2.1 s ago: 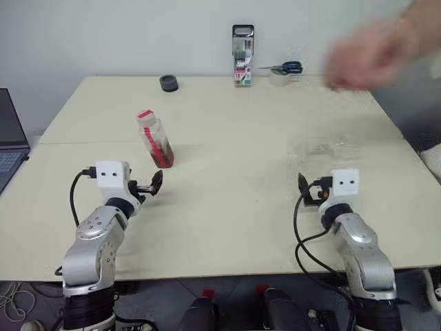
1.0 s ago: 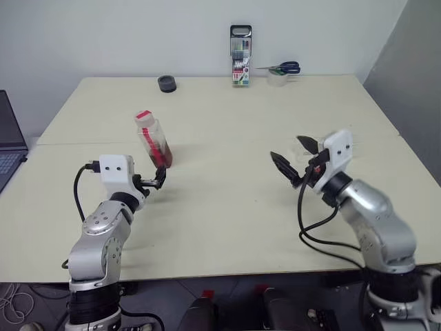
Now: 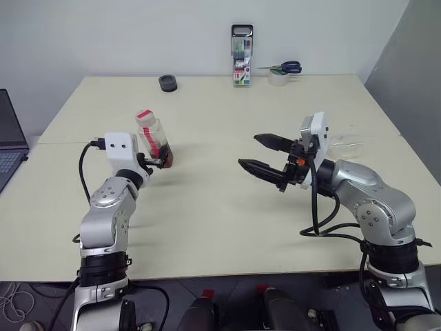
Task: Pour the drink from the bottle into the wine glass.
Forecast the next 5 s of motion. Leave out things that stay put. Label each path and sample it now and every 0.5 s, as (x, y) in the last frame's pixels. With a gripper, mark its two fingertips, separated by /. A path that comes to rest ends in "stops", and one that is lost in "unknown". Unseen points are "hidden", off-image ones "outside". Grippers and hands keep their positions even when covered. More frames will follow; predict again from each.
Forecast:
clear bottle with amber drink: (156, 141) (156, 141) (156, 141) (157, 141) (177, 147) (234, 162) (240, 156) (240, 152) (244, 154) (255, 162) (252, 152)
bottle cap with red stripe: (146, 117) (146, 117) (146, 117) (148, 118) (171, 122) (237, 136) (243, 130) (244, 126) (248, 127) (258, 132) (255, 123)
left gripper: (166, 144)/(135, 143) (166, 131)/(134, 131) (165, 128)/(136, 128) (164, 127)/(141, 126) (187, 135)/(166, 131) (251, 159)/(240, 144) (255, 154)/(242, 138) (256, 150)/(243, 135) (263, 152)/(250, 136) (275, 164)/(265, 143) (271, 155)/(261, 135)
right gripper: (238, 160)/(254, 137) (237, 158)/(254, 134) (238, 157)/(256, 134) (239, 156)/(258, 134) (235, 149)/(255, 126) (227, 137)/(248, 114) (227, 131)/(251, 115) (230, 129)/(251, 118) (232, 134)/(246, 116) (231, 144)/(236, 119) (223, 134)/(247, 110)

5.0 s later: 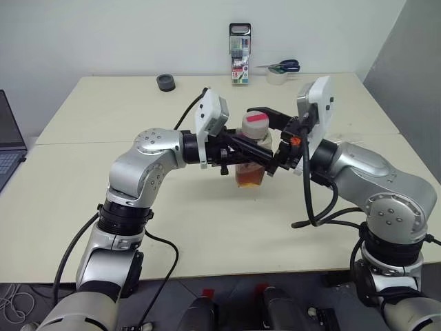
clear bottle with amber drink: (252, 152) (252, 152) (254, 157) (254, 152) (258, 152) (258, 151) (258, 149) (258, 147) (262, 145) stops
bottle cap with red stripe: (255, 123) (255, 123) (259, 128) (258, 121) (262, 121) (263, 118) (262, 117) (262, 114) (264, 111) stops
left gripper: (271, 155)/(261, 135) (269, 154)/(260, 135) (274, 157)/(264, 137) (274, 152)/(264, 132) (277, 153)/(267, 132) (277, 151)/(267, 131) (279, 149)/(268, 129) (279, 146)/(268, 127) (283, 145)/(272, 125) stops
right gripper: (223, 134)/(247, 110) (234, 125)/(252, 110) (241, 130)/(252, 114) (239, 135)/(239, 113) (245, 138)/(258, 107) (241, 127)/(262, 102) (248, 119)/(259, 103) (253, 121)/(255, 100) (254, 127)/(259, 97) (243, 118)/(266, 92) (245, 118)/(263, 96)

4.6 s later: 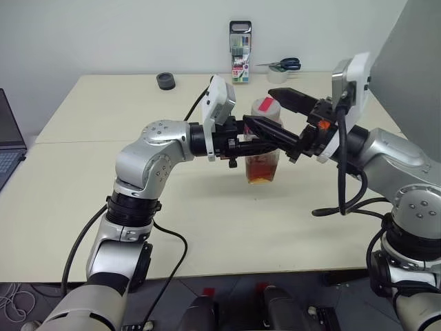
bottle cap with red stripe: (266, 110) (266, 111) (266, 115) (267, 117) (265, 114) (265, 114) (264, 115) (263, 114) (266, 110) (292, 127) (322, 167)
right gripper: (243, 117)/(268, 91) (246, 118)/(261, 97) (248, 131)/(254, 107) (251, 141)/(260, 110) (256, 125)/(276, 97) (253, 120)/(274, 93) (259, 121)/(280, 96) (267, 122)/(289, 98) (273, 123)/(294, 100) stops

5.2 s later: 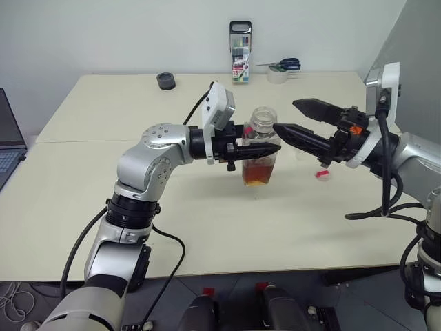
clear bottle with amber drink: (260, 147) (236, 128) (156, 112) (135, 136) (131, 139) (128, 144) (128, 145) (129, 144) (125, 147) (121, 148) (119, 149)
left gripper: (281, 147)/(270, 127) (254, 123)/(236, 110) (166, 97)/(141, 95) (144, 121)/(121, 120) (139, 123)/(116, 123) (138, 130)/(111, 130) (141, 157)/(113, 157) (161, 181)/(135, 175) (202, 193)/(182, 174) (220, 192)/(204, 168) (221, 190)/(204, 166)
right gripper: (273, 126)/(292, 102) (269, 130)/(289, 104) (242, 151)/(259, 119) (235, 161)/(252, 128) (235, 163)/(252, 132) (235, 161)/(253, 131) (235, 163)/(254, 134) (245, 161)/(268, 140) (292, 143)/(335, 134) (316, 135)/(367, 132) (306, 132)/(353, 128)

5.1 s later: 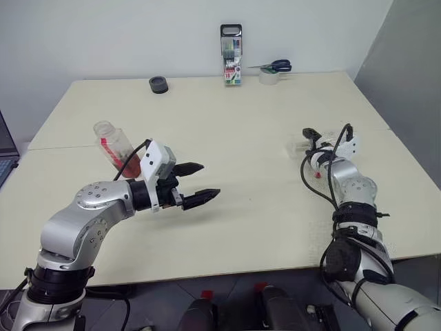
clear bottle with amber drink: (118, 150) (118, 150) (118, 150) (117, 150) (115, 151) (108, 154) (113, 152) (113, 152) (113, 152) (115, 152) (118, 150)
clear wine glass: (322, 145) (322, 145) (321, 144) (292, 131) (285, 135) (270, 137) (221, 134) (221, 139) (220, 143) stops
left gripper: (221, 190)/(205, 166) (219, 190)/(203, 166) (219, 190)/(203, 165) (212, 197)/(195, 174) (207, 199)/(187, 177) (197, 196)/(175, 177) (169, 200)/(142, 185) (171, 196)/(143, 182) (173, 192)/(145, 178) (171, 190)/(143, 177) (147, 169)/(114, 165)
right gripper: (304, 130)/(350, 126) (305, 129)/(348, 126) (305, 137)/(321, 134) (284, 140)/(295, 138) (277, 148)/(286, 146) (262, 152)/(271, 150) (218, 150)/(226, 146) (215, 155)/(229, 148) (211, 159)/(231, 149) (224, 172)/(243, 158) (249, 184)/(263, 156)

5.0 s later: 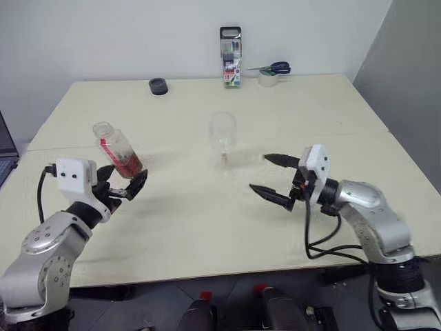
clear bottle with amber drink: (118, 150) (123, 148) (123, 148) (123, 148) (123, 148) (122, 147) (139, 130) (166, 101) (175, 86) (183, 88) (186, 92)
left gripper: (147, 169)/(114, 165) (123, 161)/(90, 159) (118, 153)/(85, 151) (129, 148)/(98, 145) (142, 144)/(111, 138) (138, 143)/(115, 138) (153, 129)/(134, 114) (181, 105)/(164, 73) (192, 93)/(172, 65) (193, 99)/(183, 66) (192, 104)/(191, 72)
right gripper: (249, 184)/(263, 156) (244, 189)/(253, 154) (240, 175)/(253, 143) (238, 169)/(252, 139) (236, 167)/(252, 136) (236, 166)/(253, 136) (245, 158)/(265, 130) (259, 145)/(285, 119) (259, 139)/(285, 114) (256, 135)/(284, 111) (255, 134)/(283, 110)

